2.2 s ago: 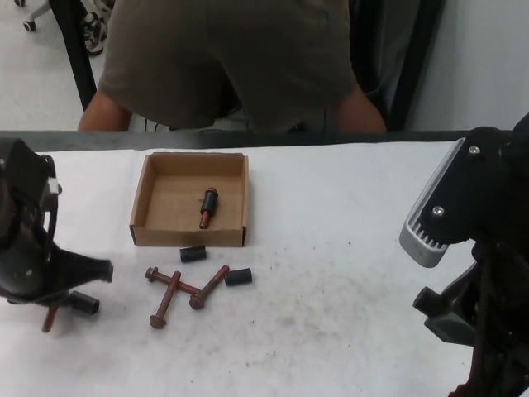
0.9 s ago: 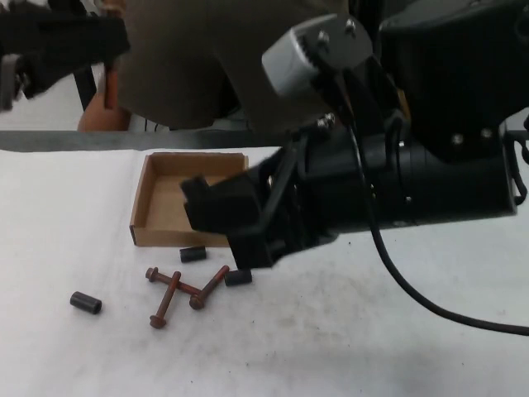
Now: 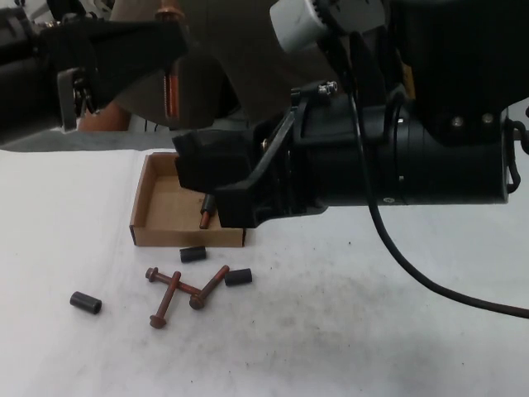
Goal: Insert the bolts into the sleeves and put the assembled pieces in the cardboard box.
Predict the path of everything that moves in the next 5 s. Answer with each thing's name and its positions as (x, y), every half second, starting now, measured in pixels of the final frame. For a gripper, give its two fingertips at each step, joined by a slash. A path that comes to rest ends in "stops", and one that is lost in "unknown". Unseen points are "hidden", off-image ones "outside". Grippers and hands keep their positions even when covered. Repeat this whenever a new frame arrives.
rusty bolt: (171, 58) (195, 63) (174, 53) (171, 66) (169, 63) (181, 64) (197, 76) (202, 94) (206, 104) (209, 125) (213, 144)
black sleeve: (191, 154) (187, 146) (193, 161) (188, 146) (186, 141) (185, 141) (188, 150) (200, 159) (212, 162) stops
left gripper: (184, 43)/(179, 32) (209, 43)/(204, 32) (188, 35)/(184, 25) (185, 50)/(180, 39) (183, 46)/(178, 35) (198, 48)/(193, 37) (214, 61)/(209, 51) (217, 81)/(212, 71) (217, 92)/(212, 81) (220, 112)/(215, 101) (230, 127)/(217, 114)
right gripper: (179, 173)/(193, 153) (175, 165)/(190, 146) (182, 179)/(197, 160) (175, 165)/(191, 146) (173, 161)/(189, 141) (170, 158)/(187, 139) (171, 165)/(189, 147) (183, 177)/(202, 158) (194, 179)/(213, 160) stops

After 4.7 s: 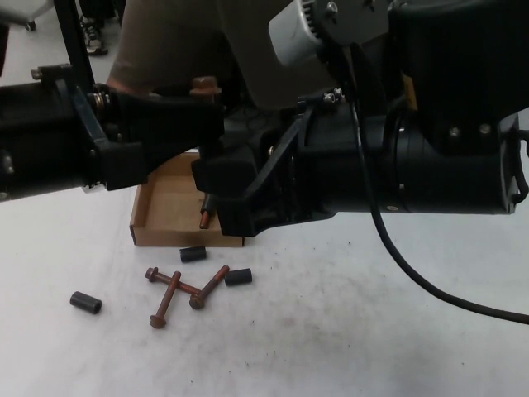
rusty bolt: (210, 136) (216, 149) (218, 192) (222, 210) (216, 211) (198, 198) (184, 208) (188, 216) (193, 215) stops
black sleeve: (212, 161) (217, 165) (217, 190) (220, 202) (213, 202) (197, 195) (184, 208) (187, 214) (193, 213) stops
left gripper: (222, 122)/(217, 111) (236, 130)/(217, 116) (228, 164)/(220, 153) (218, 148)/(209, 136) (166, 112)/(150, 98) (104, 114)/(87, 102) (96, 125)/(80, 113) (92, 125)/(76, 114) (83, 129)/(65, 120) (88, 182)/(71, 175) (88, 193)/(72, 184)
right gripper: (195, 176)/(214, 158) (199, 179)/(218, 161) (201, 202)/(220, 184) (206, 215)/(224, 197) (204, 210)/(219, 197) (189, 186)/(204, 181) (172, 184)/(197, 180) (175, 158)/(199, 157) (221, 125)/(234, 121) (288, 208)/(286, 191) (422, 381)/(434, 362)

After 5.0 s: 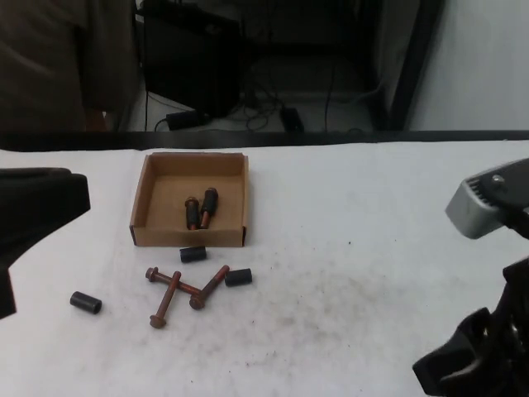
black sleeve: (238, 277) (238, 277) hidden hidden (238, 277) (238, 277) (238, 277) (238, 277) (238, 277) (240, 280) (258, 243)
left gripper: (88, 193)/(72, 184) (88, 193)/(72, 184) (88, 193)/(72, 184) (88, 193)/(72, 185) (88, 194)/(72, 185) (88, 194)/(72, 185) (86, 192)/(70, 184) (84, 191)/(69, 183) (83, 190)/(68, 182) (83, 195)/(68, 187) (84, 215)/(68, 209)
right gripper: (422, 381)/(434, 362) (324, 308)/(336, 284) (239, 298)/(229, 273) (221, 284)/(205, 261) (219, 267)/(206, 247) (244, 282)/(229, 261) (244, 284)/(232, 261) (243, 286)/(235, 261) (245, 288)/(238, 263) (247, 289)/(244, 272) (262, 254)/(265, 235)

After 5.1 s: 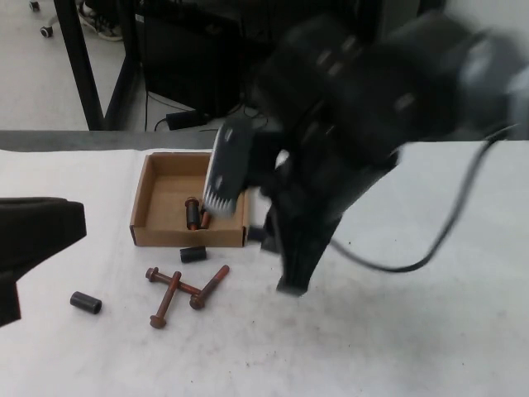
black sleeve: (261, 236) (351, 236) (418, 270) (431, 287) (427, 290) stops
left gripper: (84, 219)/(69, 213) (119, 237)/(103, 226) (164, 267)/(137, 239) (184, 291)/(158, 278) (175, 285)/(164, 271) (169, 285)/(167, 270) (176, 285)/(149, 281) (176, 310)/(149, 305) (168, 315)/(148, 311) (168, 316)/(154, 312) (172, 319)/(162, 314)
right gripper: (265, 247)/(269, 227) (356, 256)/(363, 230) (423, 295)/(432, 266) (436, 312)/(445, 283) (434, 316)/(443, 286) stops

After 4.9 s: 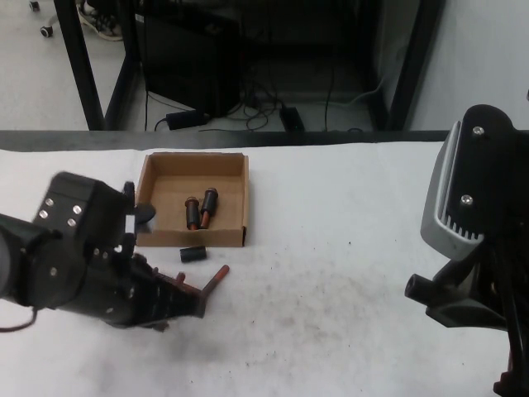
black sleeve: (427, 291) (423, 287) (415, 277) (414, 276) (413, 275) (407, 267) (405, 263) stops
rusty bolt: (170, 303) (174, 331) (205, 269) (199, 341) hidden (145, 395) (145, 395) hidden hidden hidden hidden
left gripper: (172, 315)/(160, 311) (172, 337)/(172, 324) (202, 274)/(205, 262) (183, 354)/(192, 345) (141, 393)/(156, 390) (145, 373)/(169, 355) (180, 334)/(172, 319) (185, 361)/(151, 359) (171, 393)/(137, 395) (168, 395)/(135, 395) (164, 395)/(133, 395)
right gripper: (433, 317)/(442, 287) (430, 312)/(439, 283) (421, 302)/(430, 273) (421, 301)/(430, 272) (419, 299)/(429, 271) (413, 291)/(422, 263) (410, 287)/(419, 259) stops

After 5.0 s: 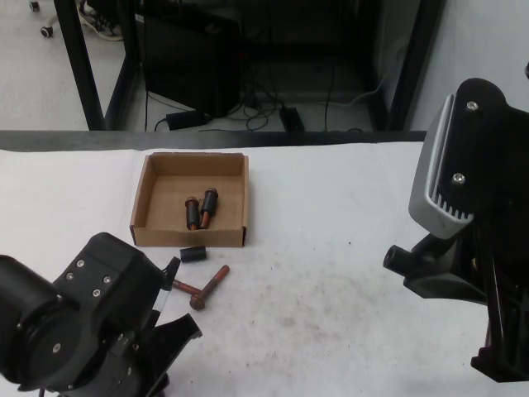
black sleeve: (404, 263) (404, 263) (403, 262) (403, 262) (388, 257) (284, 243) (191, 224) (172, 194) (161, 189) (160, 177) (161, 168)
rusty bolt: hidden hidden hidden hidden (203, 291) (160, 176) (129, 111) stops
left gripper: (164, 395)/(133, 395) (166, 395)/(139, 395) (167, 395)/(144, 395) (169, 395)/(155, 395) (203, 298)/(191, 294) (172, 161)/(163, 151) (141, 93)/(134, 82) stops
right gripper: (410, 287)/(419, 259) (410, 287)/(419, 259) (409, 286)/(418, 258) (409, 286)/(418, 258) (393, 282)/(402, 254) (283, 266)/(296, 240) (186, 246)/(200, 221) (163, 217)/(179, 193) (152, 214)/(169, 189) (150, 202)/(168, 177) (151, 193)/(170, 168)

